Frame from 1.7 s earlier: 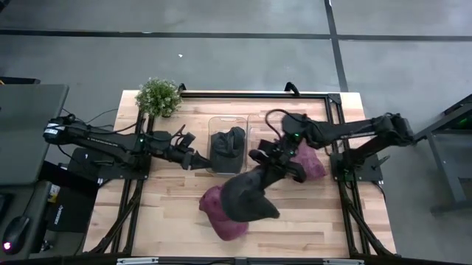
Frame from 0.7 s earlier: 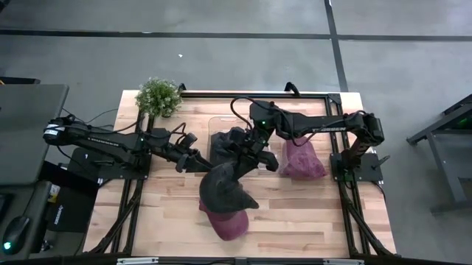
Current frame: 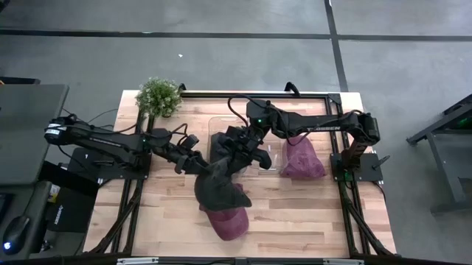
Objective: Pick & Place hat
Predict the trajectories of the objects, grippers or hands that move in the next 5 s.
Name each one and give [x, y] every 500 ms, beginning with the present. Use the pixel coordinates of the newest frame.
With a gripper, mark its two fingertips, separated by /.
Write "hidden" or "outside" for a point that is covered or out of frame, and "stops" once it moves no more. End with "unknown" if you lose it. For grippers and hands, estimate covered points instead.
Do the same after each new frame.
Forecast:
dark gray cap: [219, 188] [219, 186] [219, 182] [220, 179] [221, 179] [222, 178] [228, 165] [228, 143] [226, 133] [230, 132] [231, 132]
robot's left gripper: [214, 170]/[211, 173] [214, 171]/[211, 173] [212, 172]/[212, 172] [211, 174]/[211, 174] [211, 175]/[211, 175] [209, 176]/[209, 176] [214, 167]/[214, 167] [217, 144]/[217, 144] [214, 136]/[214, 136] [220, 137]/[220, 137] [220, 137]/[220, 137]
robot's right gripper: [227, 175]/[227, 175] [226, 174]/[226, 174] [227, 174]/[227, 174] [227, 174]/[226, 174] [238, 177]/[232, 175] [249, 162]/[244, 161] [262, 146]/[260, 141] [272, 141]/[271, 135] stops

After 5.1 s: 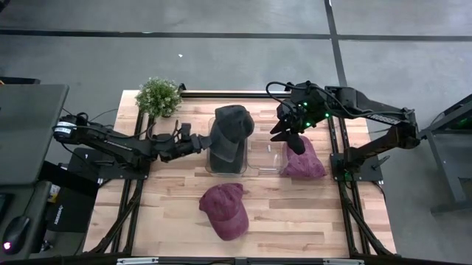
dark gray cap: [231, 132] [232, 137] [231, 142] [230, 146] [229, 149] stops
robot's left gripper: [220, 136]/[220, 136] [225, 141]/[225, 141] [224, 146]/[225, 146] [221, 145]/[225, 146] [211, 135]/[216, 137] [224, 145]/[225, 145] [237, 145]/[237, 145] [240, 147]/[240, 147] [225, 139]/[225, 139] [223, 139]/[223, 139] [225, 135]/[225, 135]

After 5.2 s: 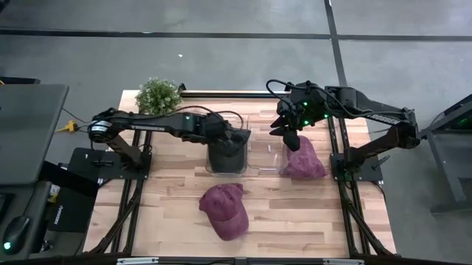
robot's left gripper: [217, 133]/[217, 133] [203, 140]/[203, 140] [206, 137]/[206, 137] [212, 139]/[212, 139] [212, 144]/[212, 144] [210, 138]/[210, 138] [236, 137]/[236, 137] [253, 139]/[253, 139] [252, 142]/[252, 142] [240, 137]/[240, 137] [239, 139]/[239, 139]
robot's right gripper: [270, 134]/[271, 128] [270, 133]/[271, 127] [270, 133]/[271, 127] [270, 133]/[271, 127] [270, 133]/[271, 127] [270, 133]/[271, 127] [270, 133]/[271, 127] [270, 133]/[271, 127] [275, 124]/[277, 119] stops

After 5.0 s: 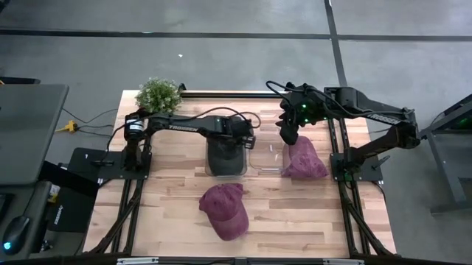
robot's left gripper: [239, 139]/[239, 139] [236, 132]/[236, 132] [229, 129]/[229, 129] [217, 141]/[217, 141] [197, 170]/[197, 170] [192, 184]/[192, 184] [193, 195]/[193, 195] [190, 195]/[200, 196] [196, 191]/[207, 194] [200, 196]/[210, 200] [205, 202]/[214, 206]
robot's right gripper: [276, 125]/[279, 119] [276, 125]/[279, 119] [279, 125]/[281, 120] [290, 122]/[293, 117] [296, 124]/[298, 118] [305, 143]/[305, 138] [302, 165]/[300, 159] [303, 167]/[301, 162] stops

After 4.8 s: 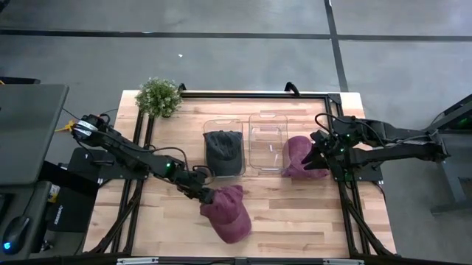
maroon cap: [227, 213] [229, 214] [232, 214] [235, 214] [237, 209] [237, 197] [231, 199] [226, 211] [225, 211] [223, 211] [221, 211]
robot's left gripper: [203, 199]/[212, 203] [208, 204]/[216, 207] [211, 205]/[213, 206] [213, 207]/[213, 207] [228, 198]/[228, 198] [234, 191]/[234, 191] [233, 197]/[233, 197] [227, 204]/[227, 204] [225, 206]/[225, 206] [224, 207]/[224, 207] [221, 209]/[221, 209]
robot's right gripper: [304, 169]/[301, 164] [304, 169]/[301, 164] [304, 169]/[301, 164] [304, 169]/[301, 164] [303, 170]/[300, 165] [293, 171]/[288, 164] [271, 172]/[264, 161] [257, 175]/[247, 164] [247, 183]/[237, 173] [242, 187]/[231, 178] [246, 192]/[234, 184]

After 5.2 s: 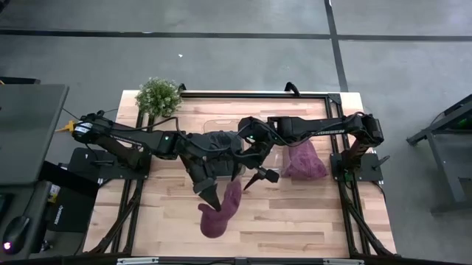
maroon cap: [220, 211] [214, 216] [213, 219] [216, 215] [217, 210] [219, 205] [225, 210] [226, 210] [243, 202] [254, 191] [265, 172]
robot's left gripper: [219, 210]/[219, 210] [212, 214]/[212, 214] [209, 215]/[209, 215] [215, 206]/[215, 206] [217, 205]/[217, 205] [216, 205]/[216, 205] [218, 206]/[218, 206] [222, 205]/[222, 205] [224, 204]/[223, 204] [225, 197]/[224, 198] [205, 158]/[204, 161]
robot's right gripper: [244, 190]/[233, 182] [246, 191]/[234, 184] [251, 189]/[241, 182] [253, 196]/[241, 189] [250, 186]/[239, 178] [252, 191]/[239, 184] [249, 192]/[244, 189] [250, 195]/[250, 195] [250, 193]/[250, 193] [250, 190]/[250, 190] [259, 165]/[259, 165]

